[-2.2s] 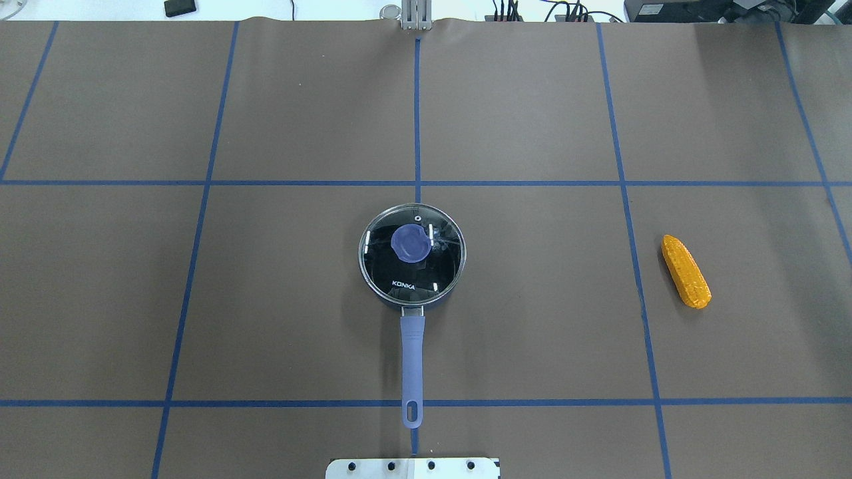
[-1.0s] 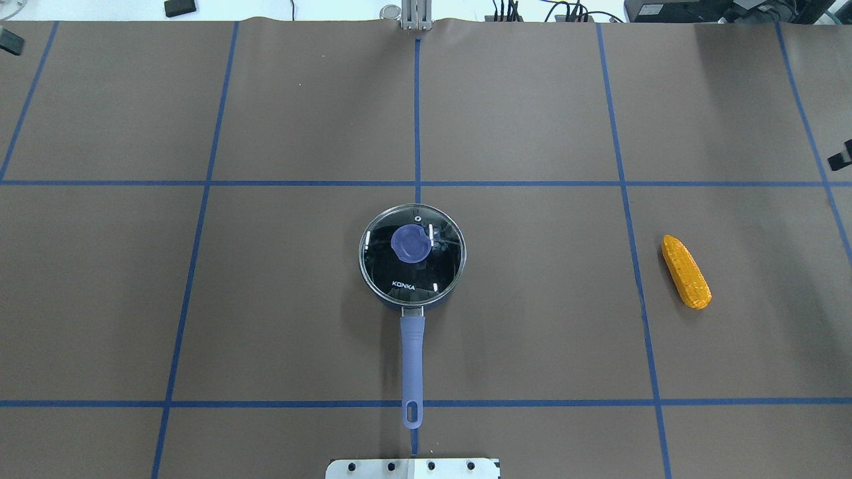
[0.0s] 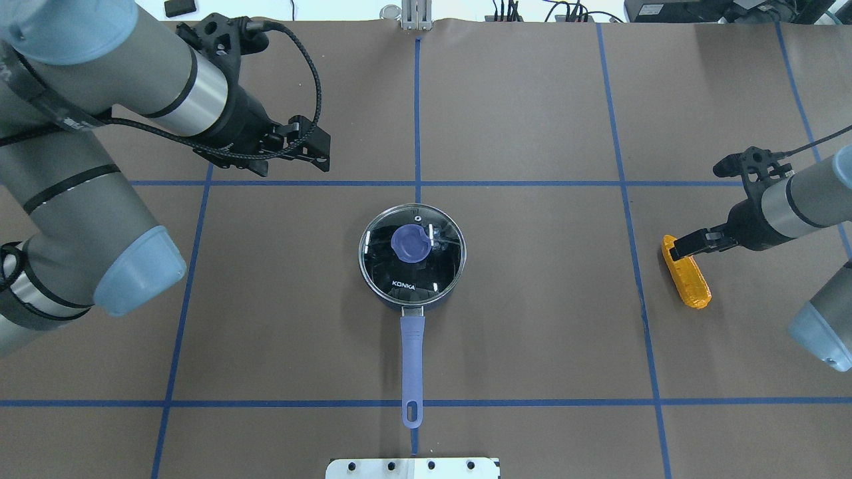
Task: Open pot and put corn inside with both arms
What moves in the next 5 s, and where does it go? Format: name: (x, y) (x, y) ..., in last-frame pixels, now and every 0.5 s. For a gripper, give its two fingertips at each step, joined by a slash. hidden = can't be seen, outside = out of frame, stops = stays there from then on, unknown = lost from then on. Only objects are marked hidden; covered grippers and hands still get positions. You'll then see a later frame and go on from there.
yellow corn cob: (686, 271) (686, 271) (686, 271) (684, 271) (678, 256) (670, 219) (663, 207) stops
robot's left gripper: (290, 177)/(347, 172) (341, 206)/(398, 201) (357, 219)/(415, 214) (364, 228)/(422, 224) (377, 233)/(435, 230) (389, 236)/(445, 234) (386, 230)/(441, 233) (383, 226)/(437, 231) (384, 225)/(437, 230) (388, 227)/(431, 231) (393, 228)/(427, 231)
robot's right gripper: (671, 268)/(712, 258) (676, 284)/(718, 270) (668, 287)/(710, 272) (661, 286)/(694, 274) (667, 269)/(686, 263) (653, 228)/(674, 224) (649, 218)/(670, 214) stops

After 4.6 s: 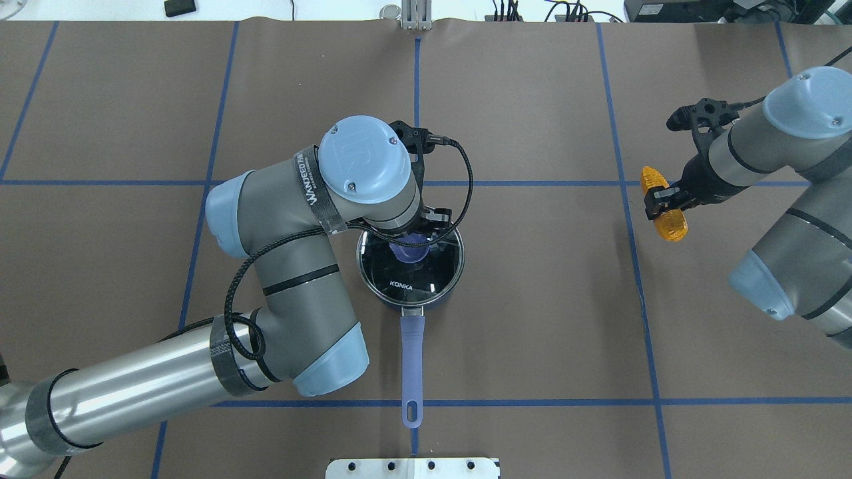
glass lid with blue knob: (411, 253) (410, 254) (410, 254) (410, 254) (410, 254) (410, 254) (410, 254) (410, 254) (407, 254) (405, 255) (327, 236)
yellow corn cob: (664, 204) (664, 204) (664, 204) (664, 205) (664, 205) (663, 204) (662, 204) (662, 204) (661, 203) (658, 201) (614, 192)
robot's left gripper: (390, 227)/(430, 231) (392, 228)/(428, 232) (385, 227)/(432, 232) (384, 227)/(434, 232) (385, 232)/(434, 237) (384, 240)/(432, 245) (387, 240)/(434, 246) (387, 241)/(432, 246) (391, 242)/(430, 246) (388, 242)/(428, 247) (320, 226)/(361, 238)
robot's right gripper: (649, 215)/(669, 211) (649, 215)/(670, 211) (649, 215)/(670, 211) (649, 216)/(670, 212) (649, 216)/(670, 212) (648, 215)/(668, 211) (648, 215)/(668, 210) (647, 215)/(668, 211) (647, 215)/(668, 210) (644, 213)/(665, 208) (620, 199)/(641, 195)

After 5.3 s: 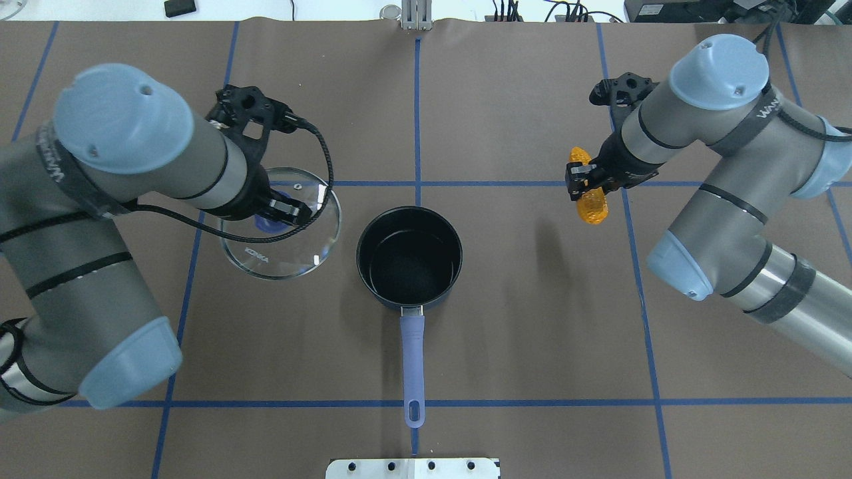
glass lid with blue knob: (280, 224) (191, 210) (127, 216) (90, 233) (86, 234) (84, 235) (85, 238) (88, 236) (91, 233) stops
yellow corn cob: (587, 186) (507, 188) (445, 199) (409, 224) (416, 260) (403, 266) stops
robot's left gripper: (263, 206)/(302, 220) (172, 189)/(203, 205) (105, 200)/(130, 215) (71, 216)/(94, 232) (64, 217)/(87, 233) (63, 218)/(86, 234) (65, 221)/(88, 236) (67, 220)/(91, 234) (72, 216)/(95, 230) stops
robot's right gripper: (576, 195)/(598, 193) (492, 197)/(516, 198) (429, 203)/(454, 205) (397, 226)/(421, 227) (406, 260)/(429, 260) (392, 257)/(439, 257) (400, 217)/(453, 218) (403, 204)/(458, 206) stops

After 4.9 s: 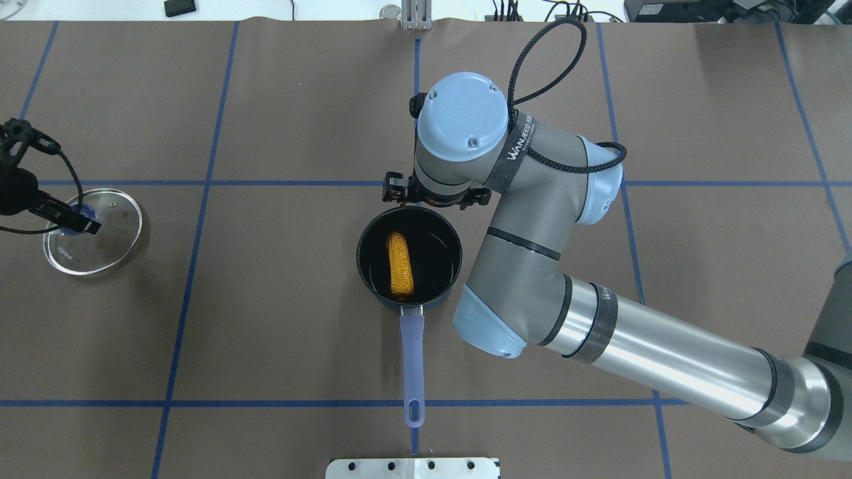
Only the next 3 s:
robot's left gripper: (74, 216)/(97, 229) (74, 214)/(98, 228) (75, 209)/(102, 226) (55, 171)/(85, 187) outside/(7, 147) outside outside
robot's right gripper: (405, 202)/(459, 204) (406, 200)/(460, 202) (410, 195)/(464, 196) (485, 141)/(539, 139) (651, 99)/(701, 91) (803, 100)/outside outside

